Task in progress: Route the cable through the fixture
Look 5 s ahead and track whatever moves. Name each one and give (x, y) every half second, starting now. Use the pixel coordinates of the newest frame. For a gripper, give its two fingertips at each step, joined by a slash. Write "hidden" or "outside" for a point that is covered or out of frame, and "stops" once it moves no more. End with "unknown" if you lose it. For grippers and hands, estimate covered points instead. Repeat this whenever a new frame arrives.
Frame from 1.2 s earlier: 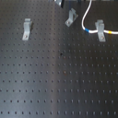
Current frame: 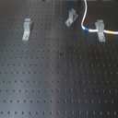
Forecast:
white cable: (87, 29) (85, 29) (84, 29) (83, 28) (83, 29) (83, 31) (82, 31) (82, 31) (82, 30) (80, 29) (79, 27)
robot gripper: outside outside outside outside outside outside outside outside (70, 2)/(71, 1) (70, 4)/(72, 3) (72, 6)/(73, 5)

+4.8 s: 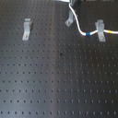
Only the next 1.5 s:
robot gripper: (71, 6)/(72, 5) (73, 7)/(74, 6) (72, 8)/(74, 6) (71, 8)/(73, 7)

